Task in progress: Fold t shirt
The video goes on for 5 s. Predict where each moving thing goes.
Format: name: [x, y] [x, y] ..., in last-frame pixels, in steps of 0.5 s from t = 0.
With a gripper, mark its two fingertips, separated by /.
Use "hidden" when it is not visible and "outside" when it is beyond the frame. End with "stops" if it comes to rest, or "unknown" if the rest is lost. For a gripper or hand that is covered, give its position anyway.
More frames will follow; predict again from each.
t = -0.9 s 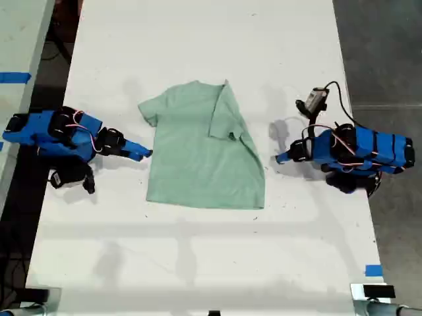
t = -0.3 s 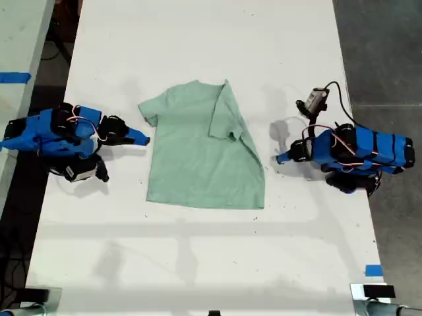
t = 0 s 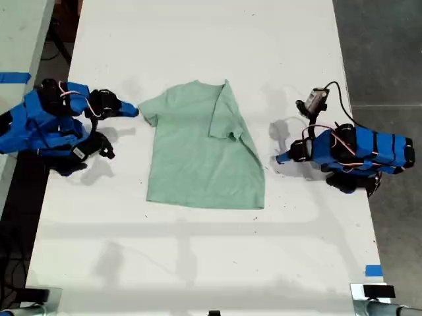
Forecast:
robot's left gripper: [140, 114]/[140, 114] [144, 99]/[155, 99] [146, 102]/[150, 102] [161, 88]/[162, 88] [205, 117]/[217, 118] [162, 75]/[163, 75] [152, 139]/[152, 139] stops

